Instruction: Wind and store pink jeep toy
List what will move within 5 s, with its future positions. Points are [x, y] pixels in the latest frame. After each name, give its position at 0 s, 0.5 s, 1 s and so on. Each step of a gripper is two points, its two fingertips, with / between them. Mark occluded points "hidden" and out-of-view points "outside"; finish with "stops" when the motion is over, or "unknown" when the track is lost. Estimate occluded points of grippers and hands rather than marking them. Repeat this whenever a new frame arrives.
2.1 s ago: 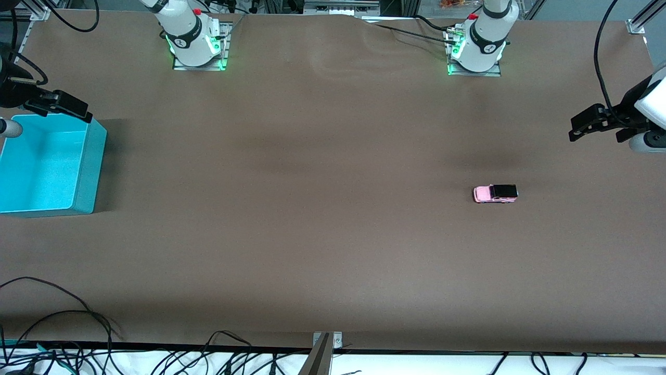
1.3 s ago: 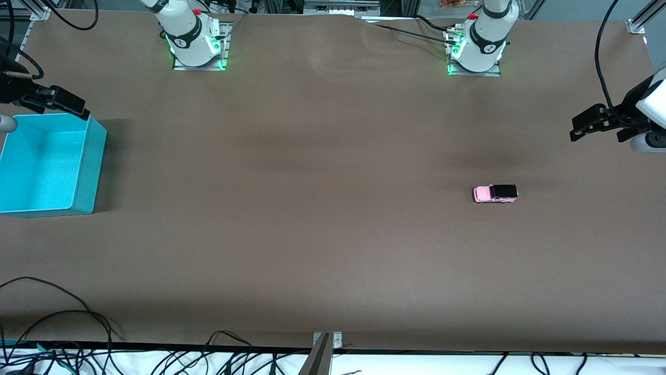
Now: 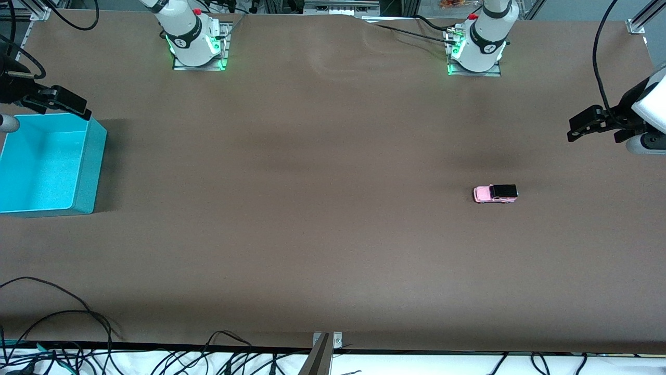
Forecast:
robot's left gripper: [571, 137]/[614, 138] [569, 139]/[611, 137] [556, 151]/[594, 145] [534, 174]/[562, 156] [527, 189]/[544, 166] [518, 194]/[530, 168] [507, 202]/[513, 175] [502, 206]/[501, 179] [500, 205]/[498, 179] [499, 202]/[496, 185] [502, 201]/[501, 187]

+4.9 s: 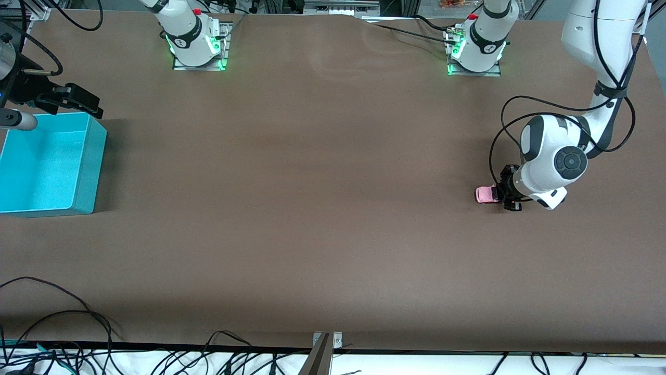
pink toy jeep: [497, 194] [503, 195] [517, 196] [524, 196] [532, 196] [542, 196] [552, 196] [560, 196] [567, 195] [574, 195] [549, 194]
robot's left gripper: [500, 201]/[499, 187] [505, 201]/[504, 187] [521, 202]/[518, 188] [525, 202]/[522, 188] [536, 202]/[532, 188] [549, 202]/[546, 188] [557, 202]/[555, 188] [569, 202]/[566, 188] [581, 203]/[579, 189] [577, 204]/[575, 186] [597, 200]/[594, 173]

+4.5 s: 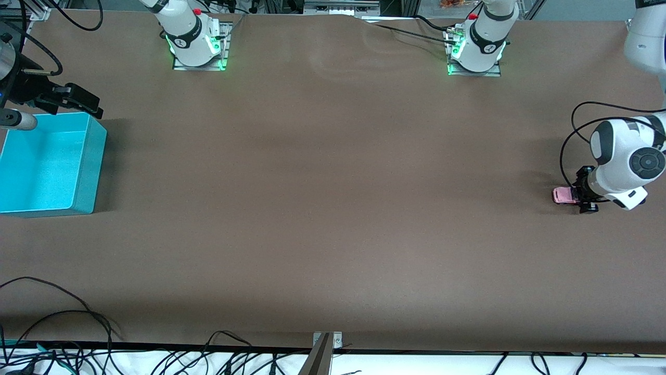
pink toy jeep: [574, 195] [549, 194] [524, 193] [450, 189] [355, 183] [245, 176] [136, 166] [122, 162] stops
robot's left gripper: [577, 204]/[575, 186] [597, 200]/[594, 173] [606, 191]/[606, 161] [589, 178]/[608, 151] [591, 159]/[628, 145] [568, 153]/[609, 151] [574, 146]/[616, 146] [571, 139]/[614, 139] [569, 139]/[611, 140] stops
robot's right gripper: [58, 112]/[99, 116] [54, 112]/[95, 116] [54, 112]/[95, 116] [54, 112]/[95, 116] [51, 112]/[91, 117] [51, 113]/[90, 118] [46, 111]/[85, 118] [52, 113]/[89, 123] [56, 117]/[85, 132] [87, 123]/[102, 145] [104, 138]/[106, 163]

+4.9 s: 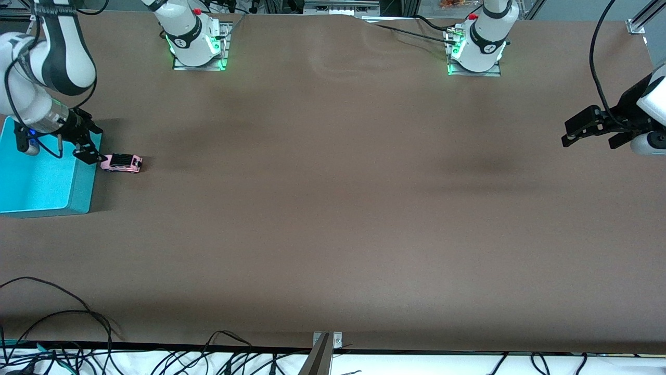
pink toy jeep: [122, 162] [122, 162] [122, 162] [121, 164] [116, 164] [92, 161] [58, 153] [46, 152] [49, 156] [51, 160] [52, 161]
robot's right gripper: [100, 134]/[104, 160] [113, 144]/[109, 169] [120, 150]/[114, 174] [122, 157]/[119, 171] [120, 159]/[116, 173] [93, 156]/[89, 171] [52, 146]/[52, 161] [45, 149]/[45, 163] [52, 153]/[52, 170] [34, 143]/[35, 170] [5, 137]/[12, 164]

